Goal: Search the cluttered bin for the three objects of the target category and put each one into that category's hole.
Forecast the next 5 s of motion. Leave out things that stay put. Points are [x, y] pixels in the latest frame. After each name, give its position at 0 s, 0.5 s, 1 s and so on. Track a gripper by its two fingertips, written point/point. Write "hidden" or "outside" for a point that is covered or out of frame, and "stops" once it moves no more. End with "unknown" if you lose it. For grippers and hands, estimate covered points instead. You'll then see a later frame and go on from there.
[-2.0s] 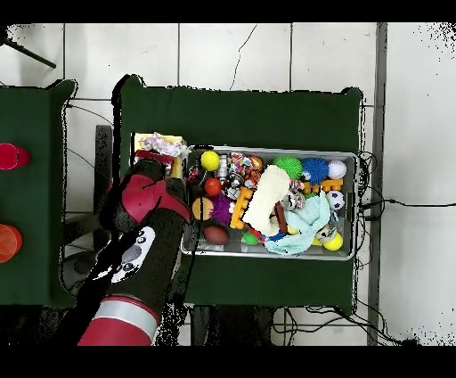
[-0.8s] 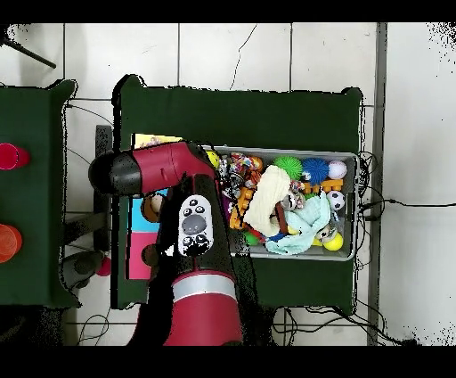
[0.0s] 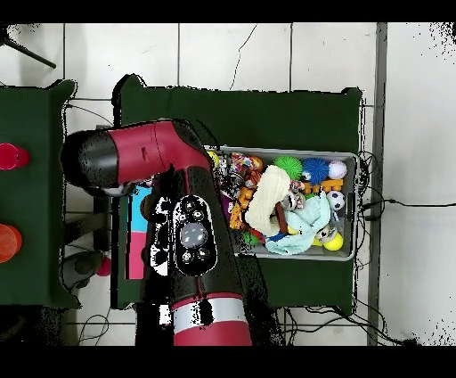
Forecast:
gripper: [150, 171]/[150, 171] [147, 161]/[147, 161] [152, 149]/[152, 149] [157, 146]/[157, 146] [163, 151]/[163, 151] [164, 155]/[164, 155] [162, 147]/[162, 147] [168, 158]/[168, 158] [162, 164]/[162, 164] [169, 156]/[169, 156] [185, 148]/[185, 148]

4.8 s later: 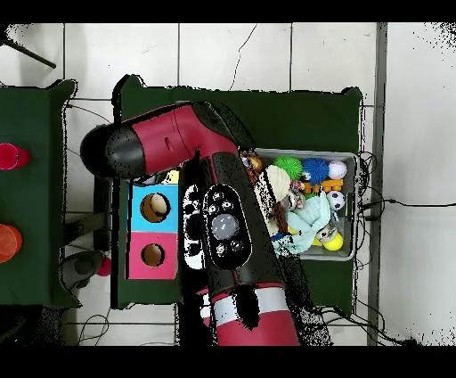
gripper: [176, 153]/[176, 153] [196, 143]/[196, 143] [223, 139]/[223, 139] [230, 138]/[244, 139] [228, 137]/[243, 136] [232, 138]/[246, 137] [238, 142]/[252, 139] [246, 142]/[254, 140] [249, 143]/[249, 143] [242, 150]/[255, 147] [241, 152]/[255, 149]

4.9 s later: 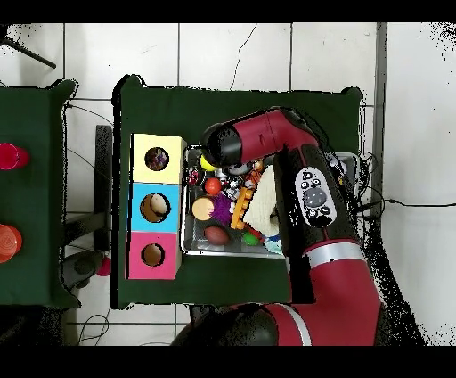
gripper: [241, 151]/[255, 149] [242, 159]/[255, 156] [238, 167]/[251, 165] [237, 174]/[237, 174] [230, 176]/[231, 176] [218, 175]/[219, 175] [204, 175]/[204, 175] [177, 180]/[177, 180] [151, 180]/[151, 180] [150, 179]/[150, 179] [152, 176]/[152, 176]

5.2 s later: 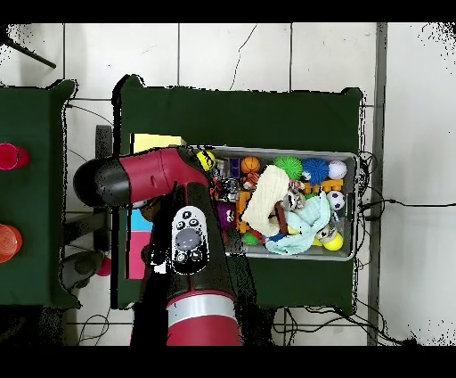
gripper: [158, 170]/[159, 170] [165, 166]/[166, 166] [161, 166]/[162, 166] [152, 164]/[152, 164] [153, 163]/[153, 163] [145, 157]/[160, 158] [141, 149]/[157, 151] [144, 146]/[159, 147] [146, 139]/[162, 139] [145, 131]/[161, 132] [147, 138]/[163, 138]

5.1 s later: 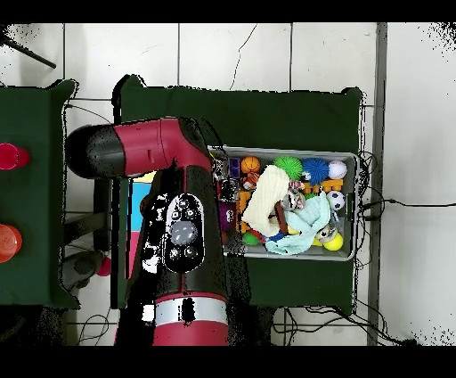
gripper: [147, 138]/[163, 138] [159, 134]/[159, 134] [160, 127]/[160, 127] [161, 133]/[161, 133] [162, 140]/[162, 140] [163, 145]/[163, 145] [164, 149]/[164, 149] [164, 151]/[164, 151] [160, 153]/[160, 153] [160, 157]/[160, 157] [161, 161]/[161, 161]

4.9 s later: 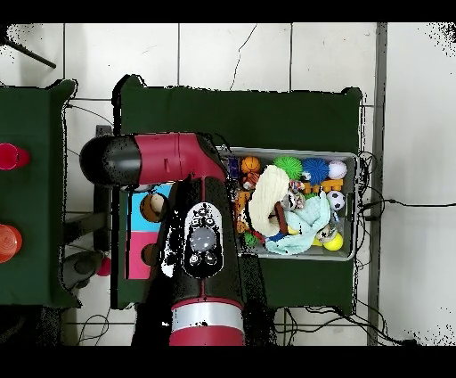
gripper: [161, 159]/[161, 159] [162, 162]/[162, 162] [161, 152]/[161, 152] [158, 138]/[158, 138] [158, 140]/[158, 140] [159, 146]/[159, 146] [160, 149]/[160, 149] [164, 161]/[164, 161] [165, 147]/[165, 147] [166, 160]/[166, 160] [156, 167]/[156, 167]

